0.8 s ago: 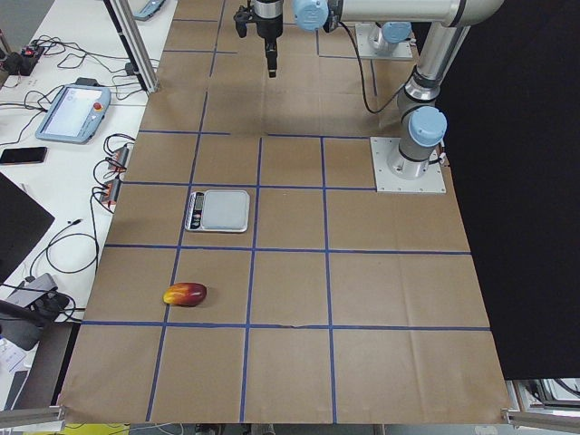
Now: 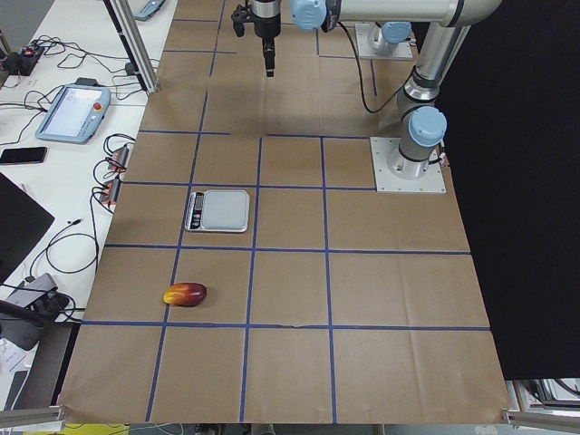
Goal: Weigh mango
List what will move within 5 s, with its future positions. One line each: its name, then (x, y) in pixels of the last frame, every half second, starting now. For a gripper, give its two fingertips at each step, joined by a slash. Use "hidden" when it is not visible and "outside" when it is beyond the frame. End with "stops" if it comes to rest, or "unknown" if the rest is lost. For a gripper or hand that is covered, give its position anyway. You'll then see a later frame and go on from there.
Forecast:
red-yellow mango: (185, 295) (185, 295) (185, 295) (185, 295) (185, 295) (185, 295) (185, 293) (184, 291) (188, 281) (201, 251) (215, 221)
robot's left gripper: (269, 77)/(268, 59) (258, 111)/(257, 90) (233, 194)/(234, 167) (203, 261)/(209, 231) (189, 289)/(196, 260) (183, 302)/(190, 273) (185, 303)/(191, 275) (187, 300)/(191, 280) (188, 289)/(192, 269) (210, 236)/(211, 217) (225, 203)/(225, 186)

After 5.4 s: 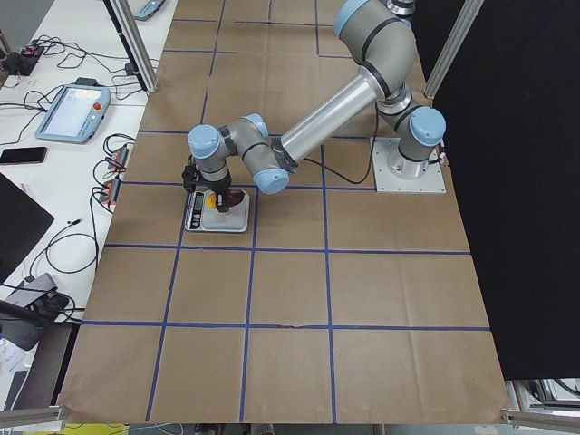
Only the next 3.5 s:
robot's left gripper: (227, 210)/(227, 194) (218, 216)/(218, 194) (212, 198)/(213, 174) (231, 149)/(230, 125) (248, 99)/(244, 79) (259, 78)/(256, 59) (277, 75)/(276, 57) (278, 75)/(278, 57)

